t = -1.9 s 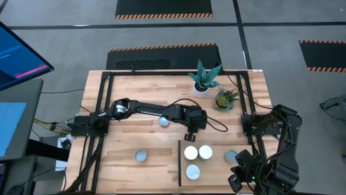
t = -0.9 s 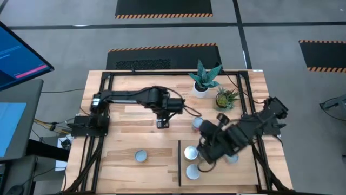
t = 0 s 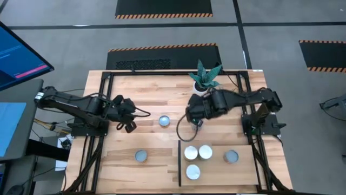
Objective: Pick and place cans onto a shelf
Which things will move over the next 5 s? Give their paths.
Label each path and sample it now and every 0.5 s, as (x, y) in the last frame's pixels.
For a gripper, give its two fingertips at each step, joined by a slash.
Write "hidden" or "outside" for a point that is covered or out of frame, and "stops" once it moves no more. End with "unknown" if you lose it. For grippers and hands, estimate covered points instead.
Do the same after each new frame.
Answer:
pink-labelled can: (197, 124) (197, 124) (197, 124) (197, 124) (197, 124) (197, 124) hidden hidden (202, 127) (219, 135) (224, 143)
robot's left gripper: (135, 112)/(137, 115) (141, 108)/(142, 112) (140, 109)/(141, 113) (140, 110)/(142, 114) (140, 110)/(142, 114) (141, 110)/(142, 114) (142, 111)/(143, 115) stops
robot's right gripper: (200, 105)/(200, 104) (208, 108)/(208, 107) (202, 109)/(202, 108) (201, 116)/(202, 115) (198, 118)/(199, 116) (197, 123)/(200, 116) (197, 123)/(199, 119) (197, 121)/(197, 121) (203, 119)/(203, 119) (232, 129)/(232, 129) (229, 140)/(229, 140)

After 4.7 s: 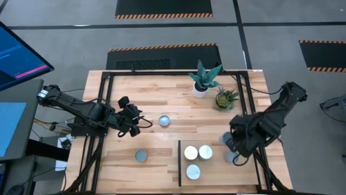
pink-labelled can: (227, 139) (223, 146) (219, 153) (217, 155) (218, 155) (218, 154) (218, 154) (218, 153) (218, 153) hidden hidden
robot's left gripper: (142, 112)/(144, 116) (143, 112)/(145, 116) (144, 112)/(145, 116) (144, 112)/(145, 116) (144, 112)/(145, 116) (144, 111)/(145, 115) (143, 109)/(145, 113) (143, 109)/(145, 113) (143, 109)/(145, 113) (143, 109)/(145, 113) (145, 129)/(146, 133)
robot's right gripper: (232, 134)/(232, 134) (225, 144)/(225, 144) (223, 150)/(223, 149) (222, 150)/(224, 148) (223, 154)/(224, 152) (217, 168)/(219, 165) (217, 166)/(218, 164) (219, 165)/(220, 163) (218, 164)/(219, 162) (221, 149)/(223, 147) (213, 136)/(215, 134)

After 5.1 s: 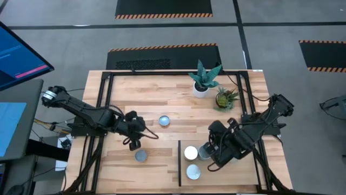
grey-topped can: (141, 156) (141, 156) (141, 156) (141, 156) (153, 146) (171, 135) (186, 129) stops
small silver can: (164, 121) (164, 121) (164, 121) (164, 121) (164, 121) (164, 121) (164, 121) (164, 121) (164, 121) (164, 121) (173, 121)
robot's left gripper: (144, 131)/(144, 135) (156, 123)/(157, 126) (143, 142)/(143, 146) (124, 161)/(124, 164) (147, 150)/(147, 150) (150, 143)/(150, 143) (154, 127)/(154, 127) (145, 119)/(145, 119) (143, 117)/(143, 117) (151, 119)/(151, 119) (164, 121)/(164, 121)
robot's right gripper: (211, 133)/(213, 131) (209, 128)/(211, 126) (212, 135)/(214, 133) (212, 136)/(214, 134) (213, 137)/(215, 136) (215, 139)/(216, 137) (215, 140)/(216, 138) (215, 139)/(217, 137) (207, 114)/(209, 113) (208, 112)/(209, 111) (208, 109)/(209, 108)

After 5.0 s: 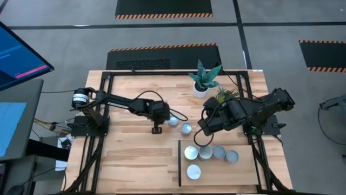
grey-topped can: (186, 129) (186, 129) (186, 129) (186, 129) (186, 129) hidden hidden hidden hidden (209, 128) (221, 155)
robot's left gripper: (164, 121)/(164, 121) (143, 128)/(143, 128) (141, 127)/(141, 127) (133, 131)/(133, 133) (132, 133)/(133, 136) (132, 133)/(133, 137) (133, 132)/(134, 135) (133, 132)/(135, 135) (134, 130)/(136, 133) (135, 129)/(137, 132) (137, 127)/(139, 130)
robot's right gripper: (208, 109)/(209, 108) (202, 110)/(202, 109) (192, 112)/(194, 109) (188, 115)/(192, 108) (184, 121)/(187, 114) (186, 129)/(188, 122) (186, 127)/(188, 123) (186, 124)/(186, 124) (196, 112)/(196, 112) (214, 125)/(214, 125) (229, 157)/(230, 157)

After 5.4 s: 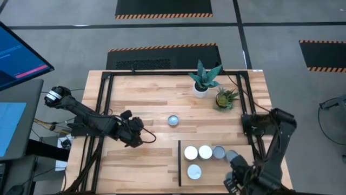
small silver can: (173, 121) (173, 121) (173, 121) (173, 121) (173, 121) (173, 121) (173, 121) (173, 121) (178, 120) (184, 119) (189, 119)
robot's left gripper: (140, 125)/(142, 128) (141, 123)/(142, 126) (141, 123)/(142, 126) (141, 123)/(142, 126) (141, 123)/(142, 126) (141, 123)/(142, 126) (141, 123)/(142, 126) (154, 122)/(154, 125) (158, 117)/(158, 119) (172, 119)/(172, 121) (167, 122)/(167, 124)
robot's right gripper: (239, 175)/(239, 175) (240, 180)/(240, 180) (240, 174)/(240, 174) (239, 173)/(239, 173) (237, 173)/(239, 172) (237, 172)/(241, 171) (228, 166)/(231, 165) (210, 137)/(213, 134) (204, 118)/(207, 115) stops

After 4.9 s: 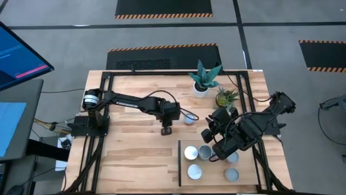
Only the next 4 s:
robot's left gripper: (172, 122)/(172, 124) (150, 121)/(150, 123) (137, 121)/(138, 124) (130, 121)/(131, 123) stops
robot's right gripper: (205, 118)/(208, 115) (203, 103)/(206, 100) (197, 102)/(200, 99) (190, 110)/(193, 108) (187, 115)/(193, 112) (186, 119)/(191, 115) (187, 117)/(191, 114) (190, 117)/(194, 114) (192, 120)/(196, 117)

